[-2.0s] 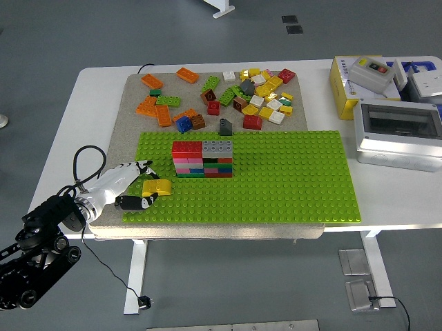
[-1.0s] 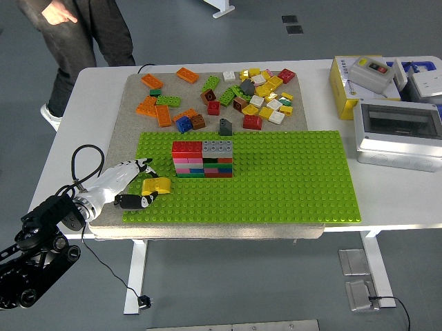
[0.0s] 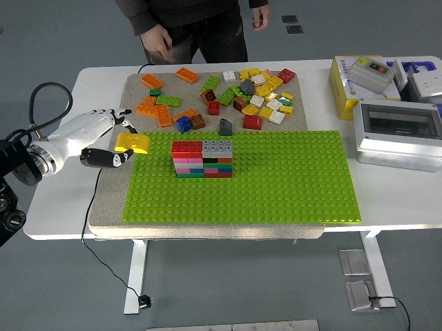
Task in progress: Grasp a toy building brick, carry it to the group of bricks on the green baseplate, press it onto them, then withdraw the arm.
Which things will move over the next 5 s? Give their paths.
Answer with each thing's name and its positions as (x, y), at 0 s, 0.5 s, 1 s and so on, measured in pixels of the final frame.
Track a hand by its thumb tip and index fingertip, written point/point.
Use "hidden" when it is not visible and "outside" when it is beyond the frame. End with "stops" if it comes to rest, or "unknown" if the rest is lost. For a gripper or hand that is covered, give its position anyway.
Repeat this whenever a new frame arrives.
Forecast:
yellow curved brick: (133, 143) (182, 135) (203, 138) (204, 140) stops
white and black robot hand: (132, 151)/(136, 133) (181, 143)/(183, 124) (203, 145)/(203, 127) (204, 147)/(204, 130) (205, 150)/(203, 133) (206, 151)/(204, 133) stops
human hand on the left: (171, 47)/(174, 61) (171, 39)/(165, 52) (170, 53)/(165, 67) (171, 61)/(164, 69) (172, 62)/(165, 69) (173, 62)/(165, 70) (173, 62)/(165, 70) (173, 62)/(165, 70) (178, 61)/(171, 69) (202, 57)/(201, 68) (242, 79)/(254, 93)
human hand on the right: (256, 26)/(257, 30) (284, 49)/(287, 50) (284, 54)/(289, 56) (283, 51)/(286, 54) (282, 52)/(286, 54) (281, 52)/(285, 55) (281, 52)/(285, 55) (281, 53)/(285, 57) (268, 1)/(272, 3) outside outside

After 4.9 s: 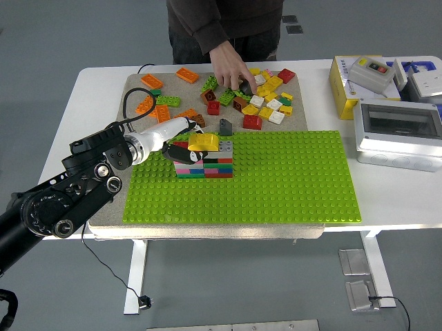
dark grey sloped brick: (247, 87) hidden hidden hidden (168, 10) (180, 12) (152, 43) hidden (152, 192) stops
white and black robot hand: (207, 152)/(203, 133) (207, 158)/(202, 132) (207, 157)/(204, 133) (211, 157)/(207, 133) (213, 157)/(209, 133) (214, 145)/(211, 123) (222, 135)/(215, 112) (223, 144)/(213, 128) (217, 145)/(206, 131) (212, 148)/(202, 134) (214, 153)/(203, 140)
human hand on the left: (242, 79)/(254, 93) outside outside outside (166, 1)/(180, 8) (178, 7)/(188, 22) (155, 32)/(166, 46) (123, 128)/(115, 139) (147, 175)/(149, 190) (134, 137)/(125, 148) (179, 55)/(175, 64)
human hand on the right: outside outside outside outside (277, 10)/(282, 12) (286, 38)/(290, 41) (284, 43)/(288, 45) (266, 29)/(270, 30) (249, 12)/(252, 14) (250, 15)/(253, 18) (263, 44)/(267, 44)

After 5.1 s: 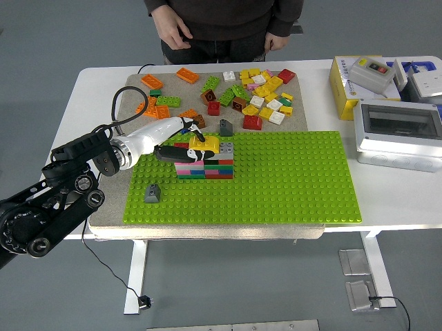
white and black robot hand: (214, 154)/(204, 141) (212, 154)/(203, 141) (211, 154)/(202, 141) (210, 154)/(201, 142) (211, 150)/(201, 138) (186, 140)/(178, 127) (134, 139)/(129, 121) (131, 187)/(127, 162) (135, 202)/(135, 176) (143, 200)/(145, 176) (147, 197)/(148, 173)
human hand on the left: (191, 37)/(189, 47) (207, 49)/(206, 58) (206, 52)/(206, 61) (190, 45)/(188, 54) (122, 36)/(117, 43) (110, 43)/(101, 51) outside outside outside outside outside
human hand on the right: (266, 50)/(271, 50) (277, 42)/(282, 40) (276, 44)/(281, 42) (270, 41)/(274, 40) (271, 47)/(276, 43) outside outside outside outside outside outside

